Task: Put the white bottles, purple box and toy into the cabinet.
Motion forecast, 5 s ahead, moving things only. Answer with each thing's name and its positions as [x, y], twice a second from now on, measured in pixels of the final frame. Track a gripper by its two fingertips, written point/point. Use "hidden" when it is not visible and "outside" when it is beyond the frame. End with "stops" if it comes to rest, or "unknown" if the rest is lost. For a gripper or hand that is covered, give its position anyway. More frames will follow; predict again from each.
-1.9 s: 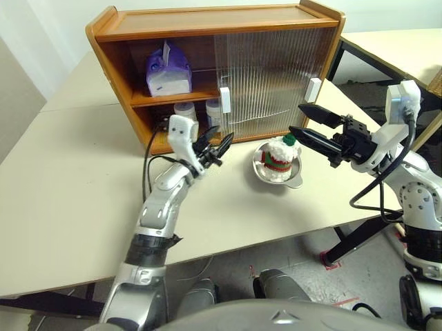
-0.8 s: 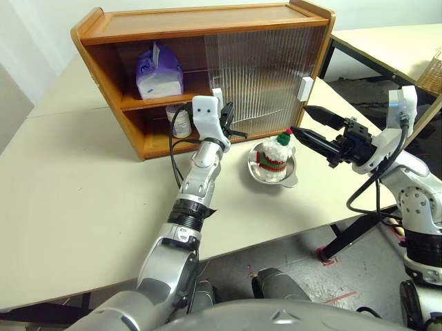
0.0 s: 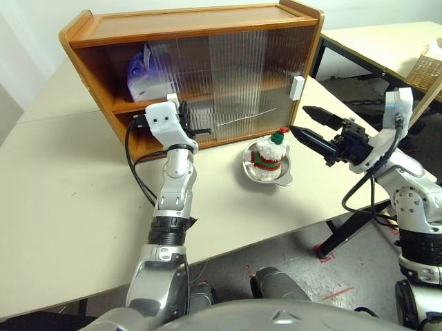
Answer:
ribbed glass sliding door with white handle: [213, 88] [198, 90] [183, 91] stops
cracked ribbed glass sliding door with white handle: [258, 85] [267, 85] [275, 85] [280, 85] [280, 85] [279, 85] [280, 84] [271, 85] [246, 86] [220, 87] [205, 88]
white plush toy with green hat and sweater: [268, 158] [273, 159] [278, 160] [281, 161] [281, 161] [280, 161] [281, 161] stops
steel bowl with ear handles: [267, 162] [272, 163] [277, 165] [280, 165] stops
left gripper: [184, 101]/[186, 103] [166, 106]/[169, 107] [149, 111]/[152, 112] [170, 108]/[184, 117] [183, 107]/[206, 125] [175, 111]/[198, 129] [174, 110]/[197, 127] [174, 109]/[198, 126] [173, 109]/[197, 126] [171, 111]/[195, 127] [170, 112]/[195, 128]
right gripper: [289, 127]/[303, 108] [286, 125]/[301, 105] [284, 123]/[299, 103] [290, 123]/[307, 108] [310, 114]/[327, 107] [333, 93]/[342, 92] [331, 87]/[335, 85] [315, 89]/[319, 87] [290, 92]/[292, 89] [264, 94]/[266, 92] [252, 94]/[255, 92]

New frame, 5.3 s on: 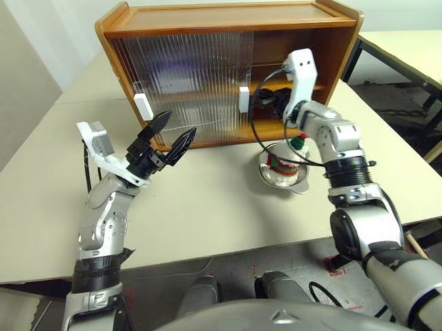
white plush toy with green hat and sweater: [285, 163] [283, 162] [282, 162] [280, 161] [283, 161] [285, 150] [289, 98] [291, 61] [281, 63] [280, 60] [280, 58]
right gripper: [255, 93]/[258, 90] [274, 114]/[281, 108] [281, 145]/[291, 135] [282, 169]/[297, 157] [282, 160]/[293, 151] [283, 141]/[291, 135] [289, 86]/[297, 82] [291, 49]/[298, 46] [278, 51]/[285, 48] [274, 52]/[291, 47] [275, 58]/[301, 50]

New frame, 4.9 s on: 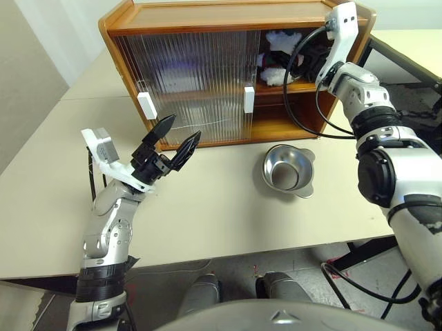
steel bowl with ear handles: [288, 170] [288, 170] [284, 168] [283, 169] [284, 170] [284, 171] [283, 171] [282, 171] [279, 168] [280, 137] [280, 114]
right gripper: [271, 54]/[298, 47] [290, 74]/[311, 65] [309, 116]/[316, 112] [309, 140]/[312, 134] [311, 165]/[312, 156] [313, 191]/[311, 177] [307, 193]/[305, 182] [302, 192]/[300, 185] [298, 186]/[297, 183] [296, 154]/[296, 150] [291, 127]/[292, 123]

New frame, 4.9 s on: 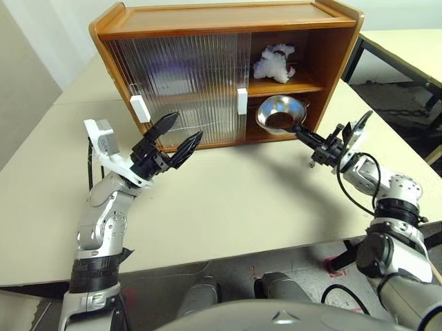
ribbed glass sliding door with white handle: [181, 90] [184, 89] [188, 88] [190, 88] [190, 88] [183, 90] [181, 91] [181, 90] [183, 89] stops
cracked ribbed glass sliding door with white handle: [202, 88] [205, 88] [209, 88] [211, 88] [211, 88] [202, 89] [199, 90] [200, 88] [205, 87] [217, 86] [253, 85]
white plush toy with green hat and sweater: [274, 63] [278, 63] [282, 63] [284, 63] [284, 64] [274, 64] [269, 65] [272, 63] [275, 63] stops
steel bowl with ear handles: [281, 115] [274, 107] [272, 112] [280, 112] [284, 112] [276, 111] [271, 111] [274, 110] [277, 110] stops
left gripper: [179, 112]/[202, 131] [171, 113]/[197, 133] [163, 114]/[190, 132] [161, 113]/[189, 131] [168, 111]/[195, 130] [178, 109]/[203, 127] [182, 108]/[206, 126] [180, 110]/[204, 128] stops
right gripper: [294, 129]/[294, 126] [282, 118]/[283, 115] [276, 124]/[277, 121] [282, 125]/[284, 122] [283, 128]/[287, 110] [273, 129]/[280, 124] [254, 148]/[258, 146] [238, 121]/[242, 118] [228, 108]/[232, 106] [244, 105]/[248, 103] [282, 99]/[285, 98]

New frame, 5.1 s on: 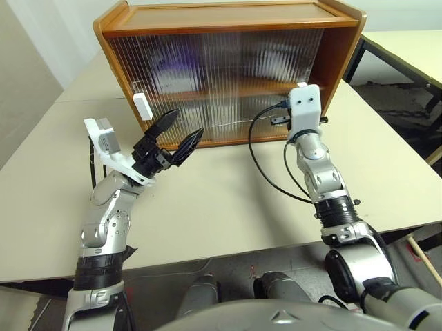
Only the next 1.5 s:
cracked ribbed glass sliding door with white handle: [262, 85] [286, 83] stops
left gripper: [179, 109]/[204, 128] [180, 110]/[204, 128] [181, 110]/[204, 128] [161, 132]/[187, 144]
right gripper: [291, 98]/[294, 97] [315, 97]/[318, 97] [304, 107]/[325, 105] [310, 132]/[337, 128]

